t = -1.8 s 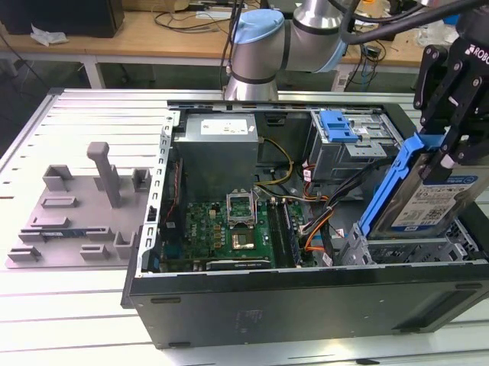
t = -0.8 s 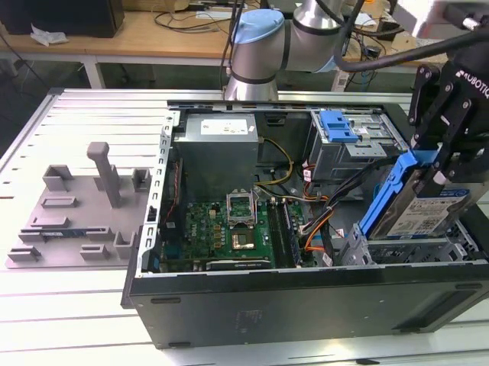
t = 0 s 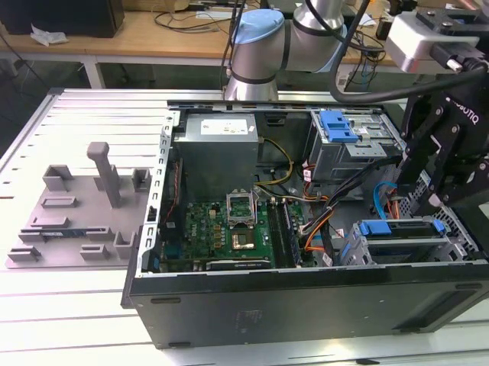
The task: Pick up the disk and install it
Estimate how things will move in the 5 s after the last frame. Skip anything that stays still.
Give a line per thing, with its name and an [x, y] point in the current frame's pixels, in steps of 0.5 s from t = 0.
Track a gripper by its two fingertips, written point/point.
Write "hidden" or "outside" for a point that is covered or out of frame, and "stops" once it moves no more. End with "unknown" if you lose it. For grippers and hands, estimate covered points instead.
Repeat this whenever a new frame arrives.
gripper: [406, 181]/[423, 210] [406, 182]/[423, 210] [406, 182]/[422, 210] [406, 182]/[422, 211] [404, 181]/[421, 209] [398, 172]/[416, 195] [407, 176]/[425, 197] [407, 177]/[423, 199] [411, 172]/[428, 191] [414, 167]/[431, 184] [416, 165]/[434, 180]

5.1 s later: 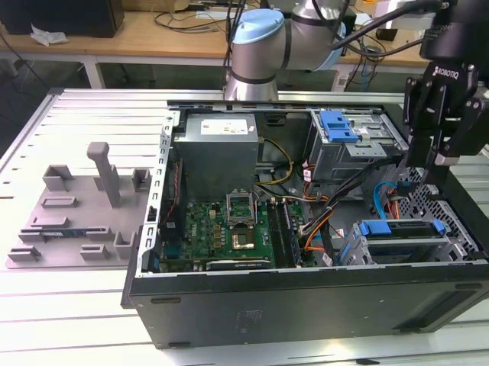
gripper: [418, 165]/[436, 179] [427, 165]/[446, 179] [425, 167]/[444, 179] [421, 171]/[438, 183] [415, 172]/[431, 184] [410, 170]/[425, 181] [408, 171]/[423, 182] [404, 176]/[419, 187] [405, 178]/[420, 188] [409, 183]/[417, 189] [409, 185]/[416, 190]

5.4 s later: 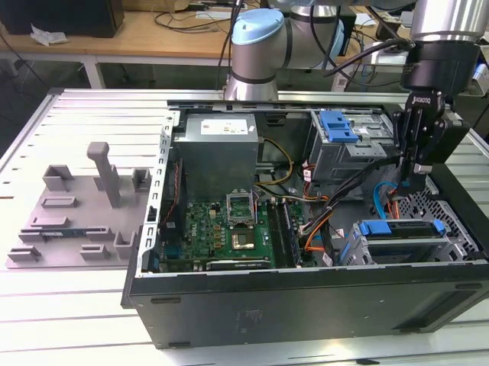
black SATA power connector: [402, 193] [401, 192] [401, 192] [400, 192] [400, 191] [401, 191] [402, 191] [403, 193] [405, 197] [410, 200] [415, 204]
gripper: [408, 184]/[415, 188] [407, 182]/[414, 186] [406, 183]/[412, 187] [406, 182]/[412, 186] [408, 184]/[410, 185] [409, 184]/[412, 186] [410, 183]/[412, 185] [412, 186]/[415, 188] [414, 192]/[417, 194] [414, 194]/[416, 197] [421, 201]/[423, 203]

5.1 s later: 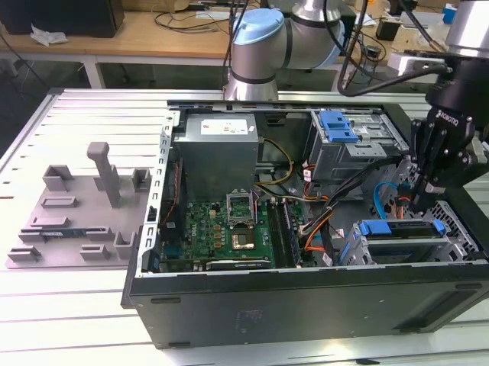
black SATA power connector: [416, 204] [408, 199] [407, 196] [407, 194] [407, 194] [407, 194] [407, 194] [408, 195] [409, 197] [412, 200] [415, 202]
gripper: [421, 201]/[423, 204] [416, 195]/[418, 198] [412, 189]/[414, 192] [415, 190]/[417, 194] [418, 190]/[420, 194] [418, 189]/[420, 192] [418, 189]/[420, 193] [417, 190]/[419, 193] [420, 193]/[422, 197] [422, 196]/[424, 200] [426, 200]/[428, 204]

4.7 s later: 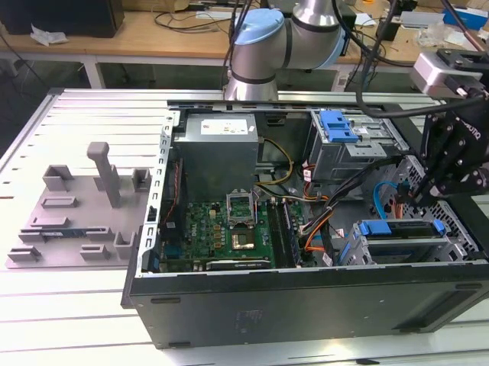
black SATA power connector: [413, 201] [416, 203] [419, 205] stops
gripper: [423, 198]/[425, 201] [426, 200]/[428, 204] [427, 202]/[429, 206] [427, 204]/[429, 208] stops

